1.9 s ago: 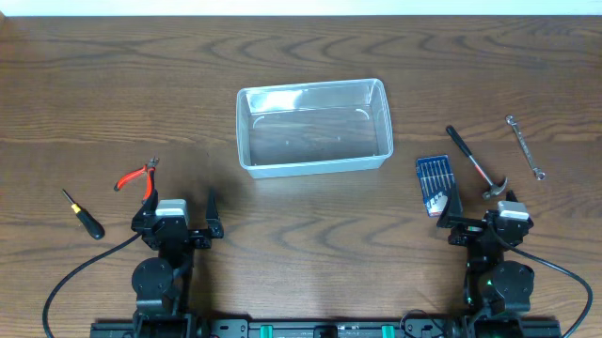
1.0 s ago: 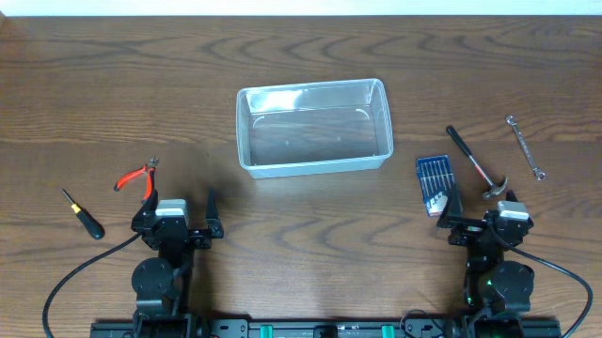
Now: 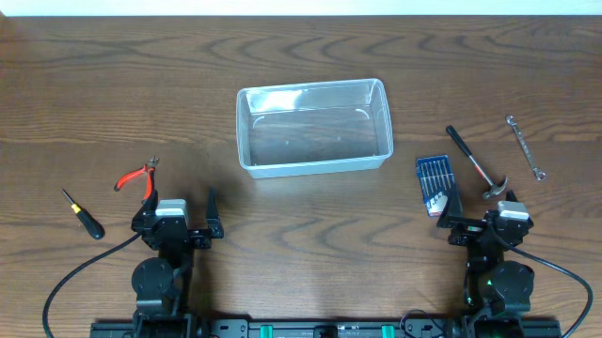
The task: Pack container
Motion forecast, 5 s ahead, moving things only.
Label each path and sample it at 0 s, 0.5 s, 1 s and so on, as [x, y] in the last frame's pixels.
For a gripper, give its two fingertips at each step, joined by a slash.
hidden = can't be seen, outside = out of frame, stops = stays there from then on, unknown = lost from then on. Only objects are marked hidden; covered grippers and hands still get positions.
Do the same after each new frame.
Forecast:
blue precision screwdriver set: [438, 185] [438, 185] [438, 185] [438, 185] [438, 185] [438, 185] [438, 185] [438, 185] [437, 184] [432, 172] [422, 140]
left gripper: [153, 191]/[212, 190] [155, 191]/[213, 191] [146, 202]/[205, 200] [158, 208]/[216, 201] [156, 208]/[213, 202] [152, 208]/[207, 202] stops
right gripper: [452, 185]/[511, 191] [435, 189]/[489, 191] [438, 186]/[497, 188] [452, 183]/[513, 183] [442, 166]/[499, 158] [421, 171]/[470, 164] [416, 177]/[465, 169] [417, 177]/[460, 170] [419, 176]/[456, 171] [416, 165]/[449, 160] [406, 139]/[439, 129]

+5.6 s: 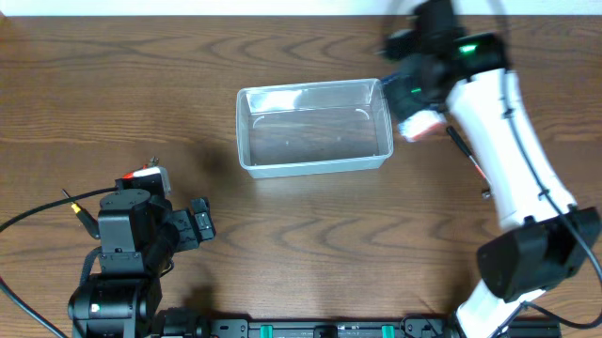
clear plastic container: [315, 128] [315, 129] [314, 131] [315, 137] [317, 143] stops
blue precision screwdriver set: [411, 105] [328, 125] [312, 148] [317, 156] [319, 163] stops
right gripper: [395, 109]/[427, 94] [323, 140]/[334, 111] [312, 162]/[317, 134] [315, 170]/[320, 142] [312, 173]/[320, 145] [396, 121]/[434, 102] [466, 98]/[525, 89] [485, 184]/[536, 170] [477, 191]/[518, 170] [479, 186]/[514, 168] [481, 182]/[510, 165]

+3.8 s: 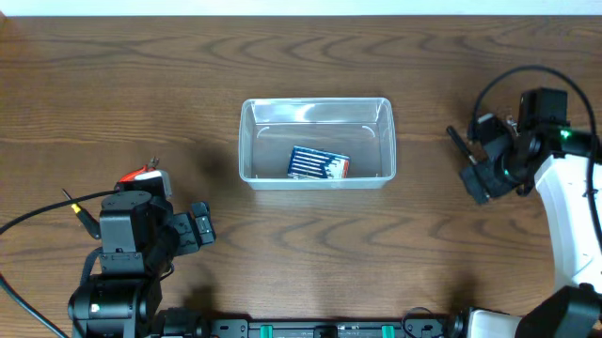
small claw hammer with black grip: [476, 162] [476, 162] [476, 162] [476, 162] [476, 162] [476, 162] [476, 162] [476, 162] [476, 162] [472, 168] [467, 174]
right gripper: [476, 192]/[519, 171] [478, 188]/[515, 169] [481, 183]/[511, 166] [482, 181]/[507, 166] [479, 186]/[502, 171] [479, 187]/[500, 173] [479, 188]/[499, 174] [478, 189]/[498, 176] [478, 190]/[498, 177] [479, 191]/[495, 180] [481, 192]/[491, 184]

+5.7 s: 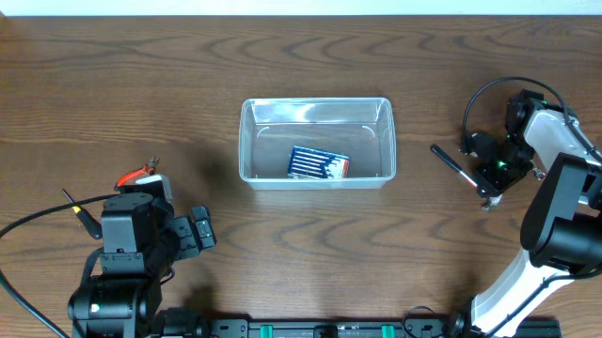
clear plastic container: [317, 144] [317, 144] [317, 144] [317, 144] [317, 144] [317, 144] [317, 144] [317, 146] [318, 150] [319, 155] [320, 157]
blue precision screwdriver set: [319, 163] [319, 163] [319, 163] [319, 163] [319, 163] [319, 163] [319, 163] [319, 165] [318, 170] [318, 175] [318, 177]
small claw hammer with black grip: [466, 176] [468, 174] [470, 173] [473, 172] [475, 166] [473, 142] [438, 97] [388, 81] [367, 124] [345, 167] [337, 184]
right gripper: [482, 192]/[489, 186] [483, 193]/[490, 187] [485, 193]/[492, 187] [486, 192]/[493, 187] [486, 187]/[493, 182] [480, 164]/[487, 160] [446, 123]/[454, 119] [399, 109]/[406, 104] [378, 143]/[383, 135] [357, 176]/[359, 167] [393, 176]/[405, 169]

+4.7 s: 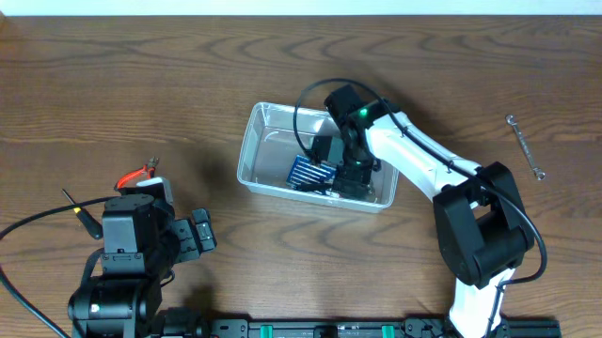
silver wrench: [525, 147] [525, 147] [525, 147] [525, 147] [525, 147] [525, 147] [523, 148] [519, 150] [508, 148] [468, 130] [428, 113]
right gripper: [349, 190]/[350, 179] [422, 167]/[442, 161] [496, 145]/[533, 143] [517, 144]/[556, 139] [507, 152]/[540, 142] [503, 152]/[535, 142] [506, 151]/[531, 142] [512, 149]/[523, 144] [504, 146]/[512, 142] [465, 132]/[473, 127] [426, 118]/[434, 112]

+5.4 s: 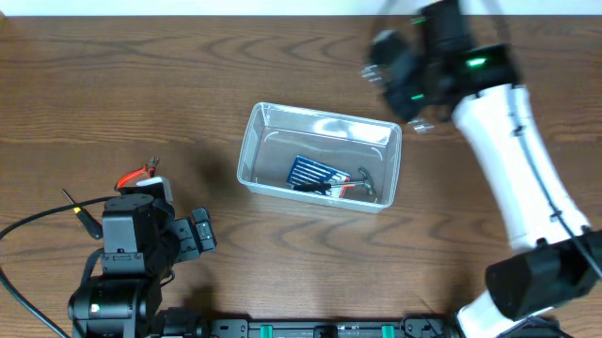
clear plastic container: [320, 157] [320, 157] [320, 157] [328, 144] [330, 142] [330, 142] [330, 142] [330, 142] [333, 136] [335, 131] [335, 127]
blue precision screwdriver set: [318, 177] [318, 177] [318, 177] [323, 165] [324, 162] [324, 162] [324, 162] [324, 162] [328, 157] [331, 152] [332, 149]
small claw hammer with black grip: [337, 184] [337, 184] [337, 184] [339, 175] [340, 174] [340, 174] [340, 174] [340, 174] [346, 166] [351, 159] [352, 154]
silver wrench: [396, 100] [363, 131] [330, 163] [337, 149] [339, 146] [339, 146] [339, 146] [339, 146] [341, 143] [341, 139] [341, 135]
left gripper: [150, 218]/[205, 211] [150, 218]/[205, 211] [150, 218]/[205, 211] [150, 211]/[205, 203] [150, 207]/[205, 199] [151, 203]/[206, 195] stops
right gripper: [395, 106]/[404, 100] [357, 136]/[364, 128] [319, 165]/[324, 157] [330, 159]/[339, 144] [334, 141]/[350, 120] [386, 134]/[420, 127] [386, 131]/[420, 127] [384, 138]/[415, 134] [385, 128]/[406, 123] [384, 118]/[401, 113] [382, 112]/[399, 107]

